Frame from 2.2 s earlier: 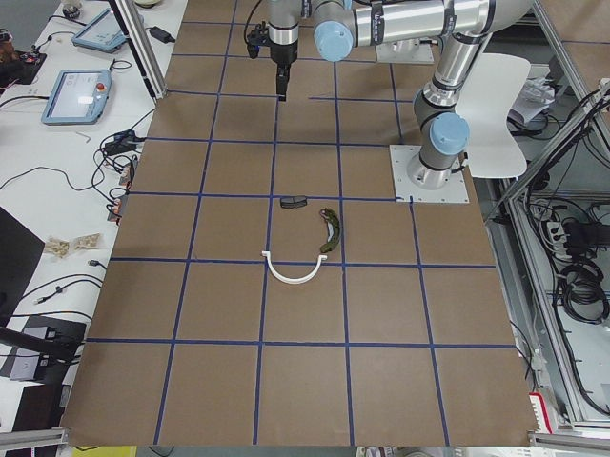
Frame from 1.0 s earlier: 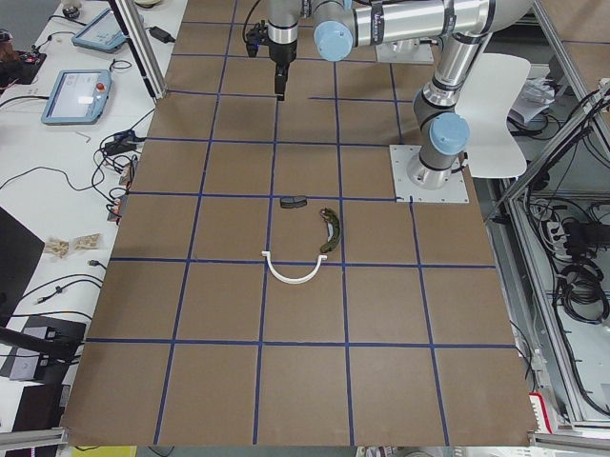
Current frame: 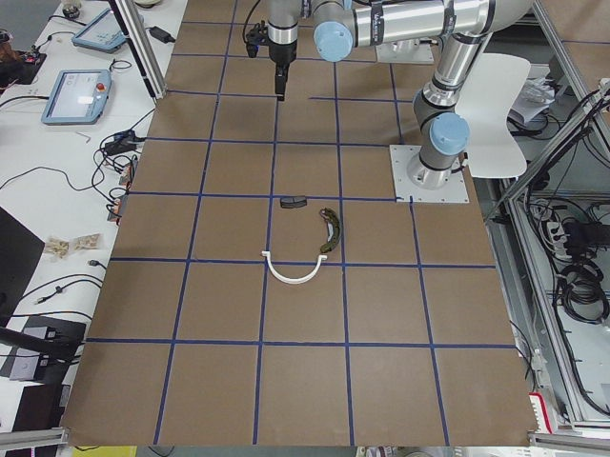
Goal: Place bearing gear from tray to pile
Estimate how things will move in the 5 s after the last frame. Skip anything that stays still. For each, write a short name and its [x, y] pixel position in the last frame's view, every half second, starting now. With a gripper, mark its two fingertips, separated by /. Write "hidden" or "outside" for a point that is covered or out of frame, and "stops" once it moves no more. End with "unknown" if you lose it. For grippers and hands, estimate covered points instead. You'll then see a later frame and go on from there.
robot's right gripper: outside outside outside outside [292, 0]/outside [280, 30]/[279, 27] [286, 75]/[286, 72] [292, 100]/[292, 97] [279, 86]/[282, 74] [268, 29]/[265, 15] outside

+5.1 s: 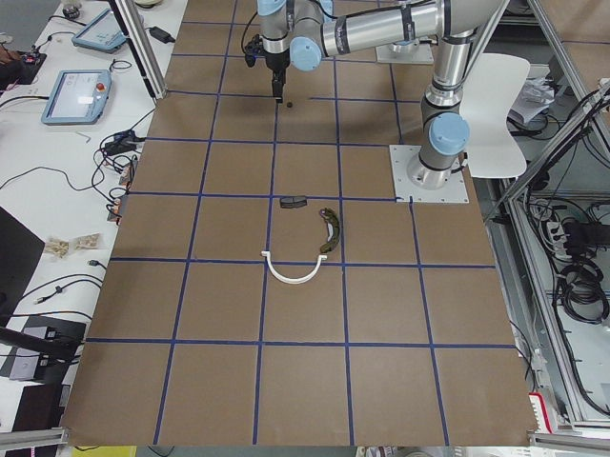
small black bearing gear: [290, 105] [290, 105] [290, 105] [290, 105] [290, 105] [290, 105] [281, 115] [269, 127] [265, 146] [276, 181] [286, 211]
small black bearing gear: hidden hidden hidden hidden hidden hidden hidden hidden [276, 42] [282, 78] [288, 109]
robot's left gripper: [280, 100]/[284, 84] [280, 103]/[285, 87] [284, 110]/[289, 95] [288, 113]/[292, 100] [288, 113]/[292, 101] [289, 112]/[292, 104] [288, 109]/[289, 105] [273, 113]/[275, 109] [263, 153]/[264, 147] [274, 194]/[274, 188] [292, 214]/[292, 207]
robot's right gripper: outside outside outside outside outside outside outside [279, 4]/[278, 1] [276, 48]/[276, 45] [288, 105]/[289, 102] [291, 112]/[293, 104]

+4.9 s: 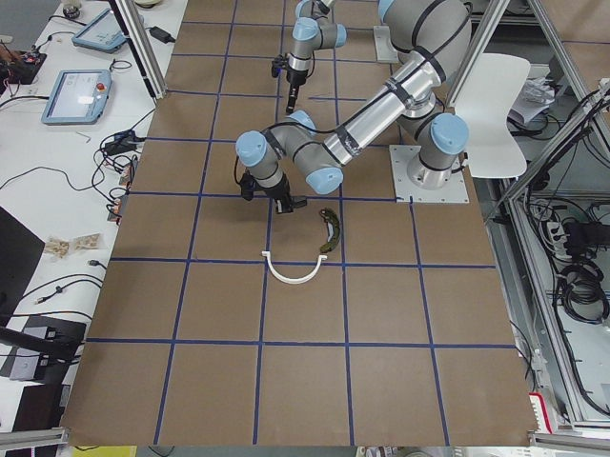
small black bearing gear: [285, 210] [290, 214] [294, 218] stops
robot's left gripper: [290, 212]/[290, 206] [297, 220]/[297, 214] [299, 224]/[299, 218] [296, 229]/[296, 211] [272, 199]/[274, 176] [263, 140]/[267, 121] [272, 110]/[277, 94] [280, 112]/[285, 96] [284, 115]/[288, 101] [287, 116]/[291, 104] [288, 112]/[289, 108]
robot's right gripper: [291, 113]/[293, 107] [281, 80]/[283, 66] [278, 1]/outside outside outside outside outside outside outside outside outside

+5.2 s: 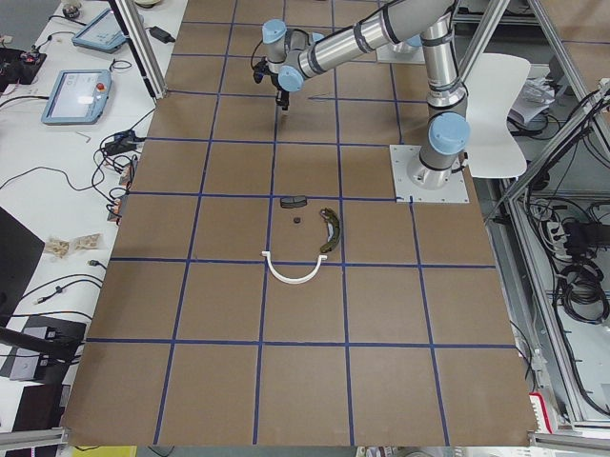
small black bearing gear: [285, 108] [277, 136] [270, 165] [268, 193] [282, 215] [291, 230] [294, 229] stops
robot's left gripper: [285, 111]/[287, 107] [265, 129]/[266, 124] [263, 176]/[264, 170] [285, 218]/[285, 212] [295, 229]/[296, 223] [297, 231]/[298, 224] [298, 230]/[298, 224] [299, 232]/[299, 222] [294, 234]/[295, 211] [269, 191]/[272, 167] [256, 109]/[263, 89]

